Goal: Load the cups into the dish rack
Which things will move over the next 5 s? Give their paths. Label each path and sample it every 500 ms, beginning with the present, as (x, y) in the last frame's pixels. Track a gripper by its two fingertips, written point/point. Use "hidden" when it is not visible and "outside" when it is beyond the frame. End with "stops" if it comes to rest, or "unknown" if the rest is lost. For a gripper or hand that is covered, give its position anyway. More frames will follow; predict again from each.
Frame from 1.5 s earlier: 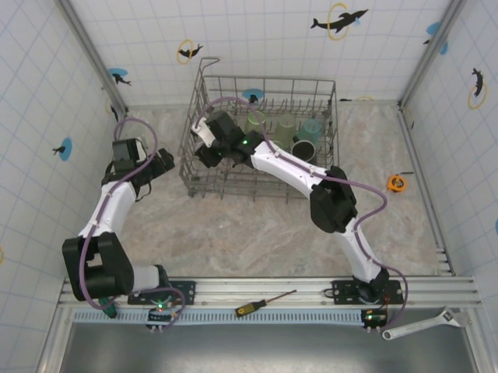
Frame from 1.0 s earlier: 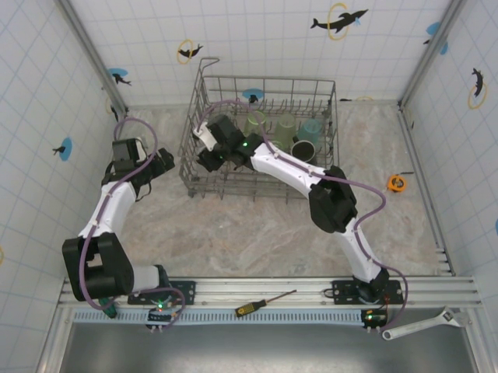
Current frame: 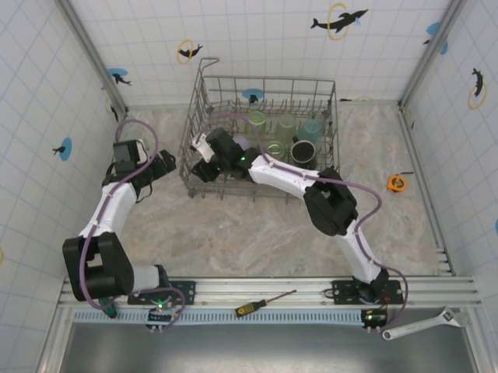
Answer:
robot's left gripper: (152, 172)/(173, 159) (153, 172)/(174, 159) (153, 172)/(174, 159) (153, 172)/(174, 159) (153, 172)/(174, 159) (153, 172)/(174, 159) (146, 176)/(168, 162) (135, 169)/(157, 152) (139, 166)/(156, 152) (140, 167)/(153, 156) (147, 167)/(149, 165)
robot's right gripper: (193, 172)/(205, 159) (193, 174)/(205, 161) (192, 175)/(211, 158) (188, 172)/(208, 155) (199, 171)/(219, 151) (219, 172)/(242, 152) (255, 169)/(282, 155) (290, 166)/(320, 161) (298, 169)/(326, 164) stops

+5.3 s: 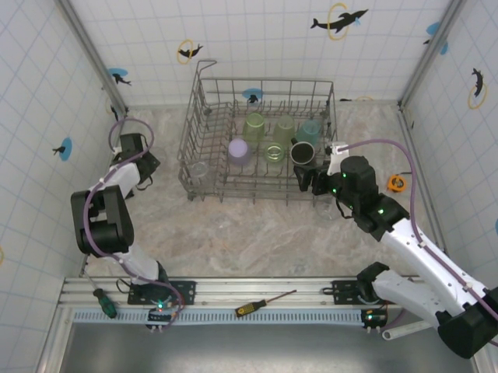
clear plastic cup: (161, 155) (157, 156) (153, 157) (149, 152) (156, 128) (167, 120) (196, 122) (208, 122) (216, 121) stops
robot's left gripper: (147, 167)/(148, 167) (148, 175)/(149, 174) (144, 166)/(145, 166) (147, 156)/(148, 156) (147, 137)/(147, 137) (153, 129)/(153, 129) (186, 130)/(186, 129) (203, 129)/(203, 128) (208, 128)/(209, 128) stops
robot's right gripper: (296, 168)/(323, 164) (289, 171)/(315, 167) (284, 172)/(309, 169) (276, 171)/(300, 169) (271, 169)/(294, 167) (259, 152)/(281, 151) (245, 132)/(261, 135) (241, 117)/(249, 123) (227, 110)/(231, 119) (224, 107)/(225, 117) (225, 107)/(226, 116)

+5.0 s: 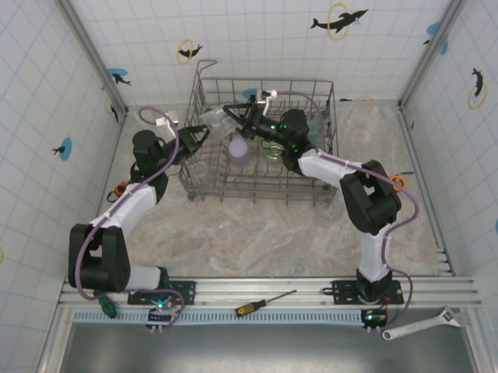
clear plastic cup: (202, 174) (201, 176) (200, 178) (198, 181) stops
clear plastic cup: (219, 121) (223, 123) (218, 120) (214, 117) (205, 124) (207, 140) (202, 152) (200, 156) (199, 158) stops
robot's left gripper: (210, 130)/(211, 127) (203, 134)/(211, 126) (194, 129)/(207, 118) (180, 128)/(198, 117) (156, 130)/(181, 120) (145, 146)/(168, 133) (147, 160)/(170, 147) (146, 172)/(166, 157) stops
robot's right gripper: (225, 107)/(226, 116) (228, 107)/(230, 115) (227, 95)/(230, 102) (227, 98)/(234, 104) (203, 111)/(216, 110) (201, 133)/(216, 126) (191, 148)/(204, 136) (191, 153)/(204, 141) (189, 154)/(202, 142) (190, 156)/(203, 143) (188, 161)/(202, 147)

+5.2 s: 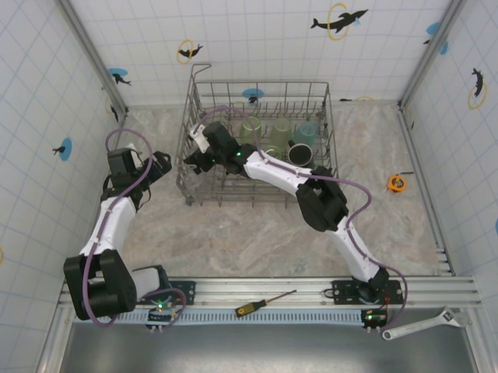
clear plastic cup: hidden hidden (328, 208) (328, 208) (328, 208) hidden hidden hidden hidden hidden (338, 190)
robot's right gripper: (186, 161)/(204, 146) (186, 152)/(206, 136) (194, 133)/(217, 116) (222, 115)/(249, 102) (284, 143)/(316, 137) (307, 171)/(340, 170) (316, 202)/(342, 202) (312, 212)/(327, 211) (313, 213)/(321, 213) (320, 213)/(322, 213) (345, 199)/(346, 200)

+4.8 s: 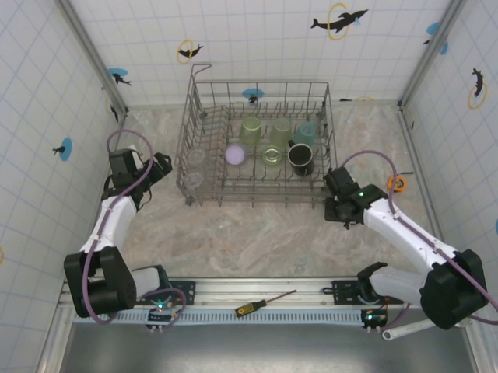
clear plastic cup: (333, 209) (345, 161) (312, 138) (278, 114) (251, 109) (232, 105) (230, 106) (231, 109) (226, 107) (215, 109) (209, 121)
robot's left gripper: (150, 174)/(169, 159) (143, 175)/(163, 159) (135, 144)/(156, 128) (166, 130)/(180, 114) (189, 109)/(198, 92) (212, 109)/(218, 91) (215, 108)/(219, 94) (214, 104)/(216, 92) (215, 106)/(221, 95) (195, 100)/(209, 92) (196, 107)/(214, 106)
robot's right gripper: (336, 213)/(337, 213) (356, 161)/(358, 161) (329, 114)/(330, 114) (281, 107)/(282, 107) (255, 99)/(256, 100) (239, 102)/(239, 103) (234, 103)/(234, 103) (232, 105)/(232, 105) (236, 108)/(239, 109) (268, 119)/(277, 120) (290, 143)/(311, 141)

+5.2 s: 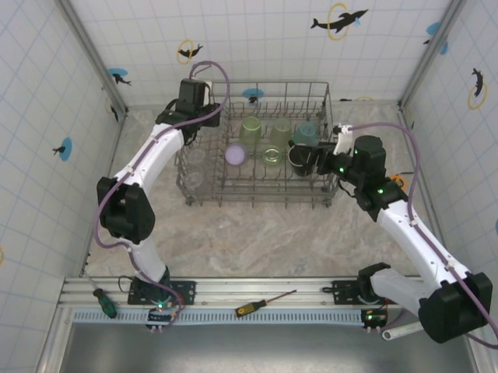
clear plastic cup: (209, 125) (208, 128) (208, 133) (209, 136) (206, 138) (203, 138) (200, 138) stops
robot's left gripper: (198, 109)/(217, 111) (194, 111)/(213, 115) (199, 119)/(217, 122) (199, 123)/(216, 126) (197, 122)/(215, 125) (197, 128)/(215, 131) (192, 127)/(216, 130) (187, 119)/(214, 120) (178, 91)/(209, 87) (124, 128)/(152, 115) (115, 175)/(140, 159)
robot's right gripper: (296, 148)/(318, 145) (300, 155)/(322, 152) (302, 156)/(324, 154) (302, 156)/(324, 154) (301, 159)/(324, 157) (301, 159)/(324, 157) (301, 159)/(324, 158) (302, 159)/(324, 158) (306, 161)/(330, 160) (330, 162)/(358, 165) (348, 185)/(377, 191)

